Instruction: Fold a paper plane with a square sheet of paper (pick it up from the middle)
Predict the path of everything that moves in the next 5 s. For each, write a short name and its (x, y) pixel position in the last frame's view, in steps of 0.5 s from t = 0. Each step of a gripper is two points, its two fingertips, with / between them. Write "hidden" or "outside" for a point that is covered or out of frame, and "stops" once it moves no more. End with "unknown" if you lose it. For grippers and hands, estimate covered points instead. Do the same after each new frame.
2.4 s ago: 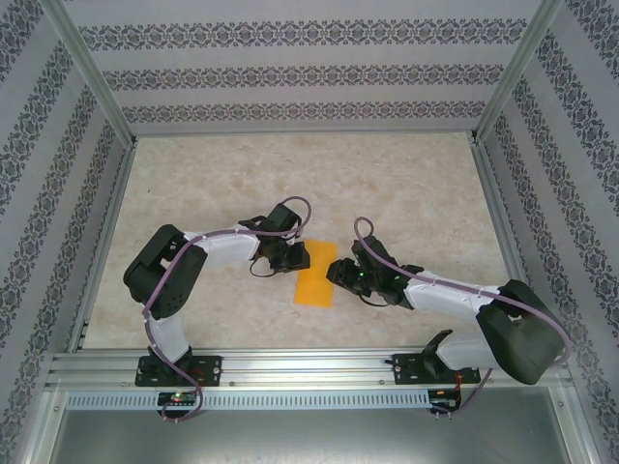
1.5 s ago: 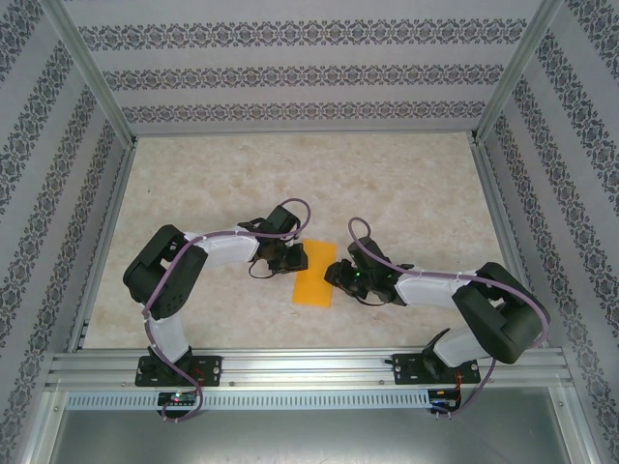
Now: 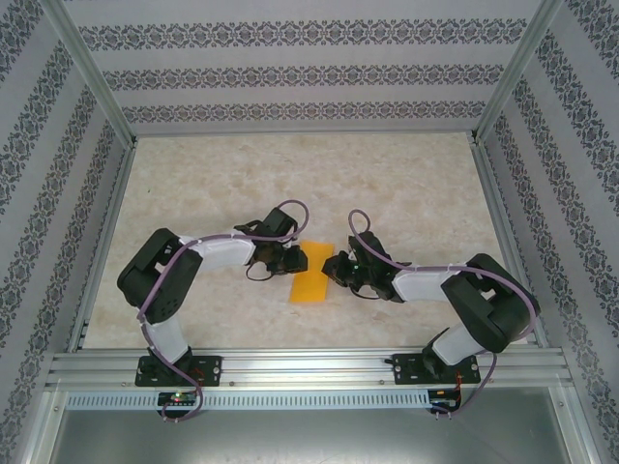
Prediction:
robot's left gripper: (298, 270)/(305, 269) (300, 271)/(316, 279) (304, 298)/(319, 316) (305, 295)/(315, 308) (310, 296)/(310, 297) (307, 296)/(308, 297) (308, 297)/(308, 297) (306, 294)/(307, 294) (303, 291)/(303, 291) stops
robot's right gripper: (322, 270)/(324, 271) (321, 272)/(321, 272) (321, 272)/(321, 272) (320, 272)/(320, 272) (320, 271)/(323, 274) (326, 259)/(331, 262) (316, 258)/(318, 259) stops

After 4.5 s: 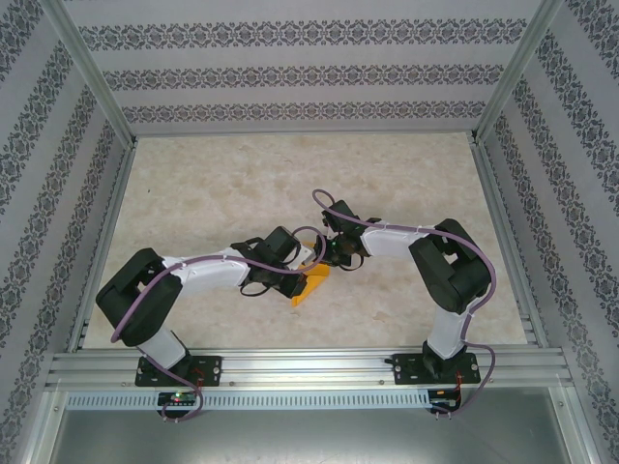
robot's right gripper: (315, 261)/(317, 261) (315, 261)/(317, 261) (315, 261)/(317, 261) (315, 261)/(317, 261) (315, 261)/(317, 261) (315, 261)/(317, 261) (314, 261)/(317, 261) (325, 255)/(329, 257) (311, 266)/(313, 267) (320, 250)/(321, 251) (319, 253)/(320, 254)

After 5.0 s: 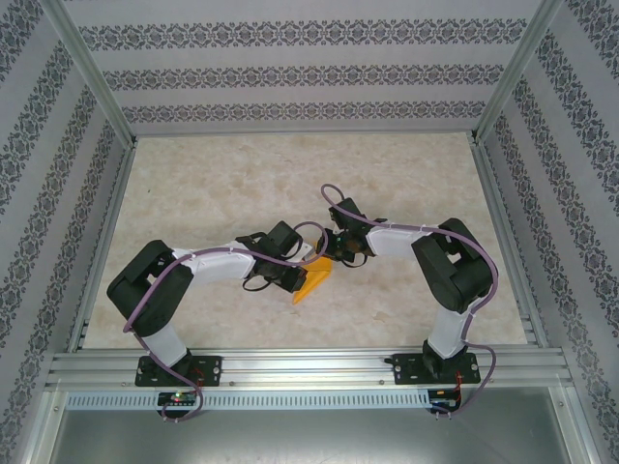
robot's left gripper: (300, 284)/(300, 284) (299, 285)/(300, 286) (299, 285)/(300, 286) (299, 285)/(300, 286) (299, 285)/(300, 286) (299, 285)/(299, 285) (299, 285)/(299, 285) (299, 285)/(299, 285) (299, 285)/(299, 285) (299, 285)/(299, 285) (288, 272)/(300, 277)
robot's right gripper: (319, 253)/(320, 254) (318, 253)/(320, 254) (326, 252)/(327, 252) (310, 271)/(310, 271) (311, 276)/(312, 277) (313, 276)/(314, 276) (321, 271)/(322, 272) (323, 267)/(325, 269) (325, 268)/(327, 269) (316, 274)/(317, 275) (315, 273)/(316, 274)

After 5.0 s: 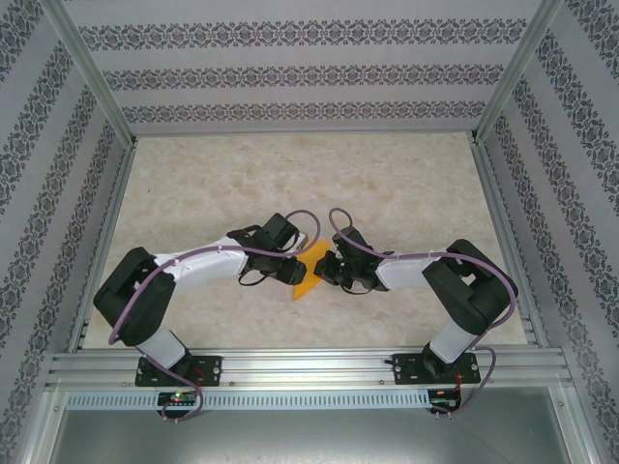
robot's left gripper: (288, 272)/(300, 276) (307, 277)/(312, 277) (306, 290)/(311, 290) (303, 295)/(308, 295) (299, 299)/(304, 299) (293, 305)/(299, 305) (286, 295)/(292, 295) (296, 296)/(300, 295) stops
robot's right gripper: (315, 273)/(316, 274) (315, 274)/(316, 274) (315, 274)/(316, 274) (315, 273)/(316, 274) (313, 274)/(314, 275) (312, 275)/(313, 275) (312, 274)/(313, 275) (312, 274)/(313, 275) (307, 272)/(309, 272) (302, 284)/(304, 285) (308, 277)/(310, 278)

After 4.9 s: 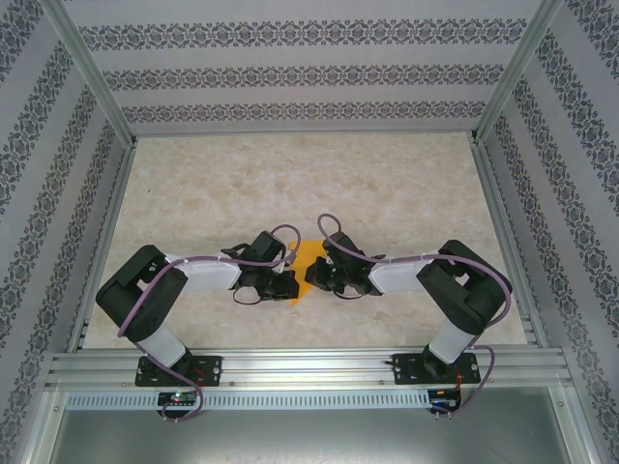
robot's left gripper: (295, 297)/(297, 297) (299, 295)/(300, 295) (300, 294)/(300, 294) (299, 293)/(300, 293) (292, 296)/(295, 295) (294, 302)/(298, 301) (284, 306)/(288, 306) (294, 273)/(297, 272) (299, 270)/(305, 269) (296, 275)/(301, 275) (291, 279)/(295, 279)
robot's right gripper: (306, 279)/(308, 280) (314, 270)/(316, 271) (325, 259)/(327, 260) (314, 262)/(317, 263) (310, 269)/(311, 269) (310, 269)/(311, 269) (309, 268)/(311, 269) (319, 255)/(327, 259) (321, 262)/(331, 267) (319, 263)/(329, 269) (315, 263)/(325, 269)

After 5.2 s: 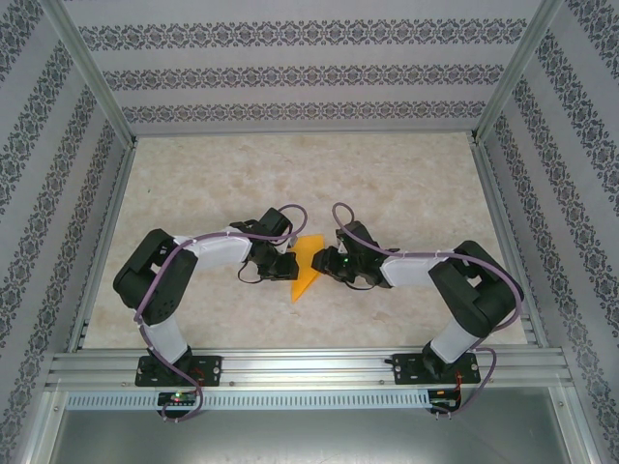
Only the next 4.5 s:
robot's left gripper: (291, 279)/(295, 279) (288, 279)/(295, 279) (290, 286)/(302, 290) (287, 284)/(299, 290) (289, 284)/(297, 288) (291, 281)/(297, 284) (291, 280)/(296, 283) (293, 281)/(293, 282) (289, 284)/(290, 284) (291, 279)/(292, 279)
robot's right gripper: (312, 265)/(321, 270) (310, 266)/(311, 267) (311, 269)/(312, 269) (311, 262)/(311, 262) (310, 261)/(311, 262) (309, 261)/(311, 263) (309, 262)/(310, 263) (308, 259)/(315, 264) (321, 249)/(333, 257) (300, 258)/(305, 260)

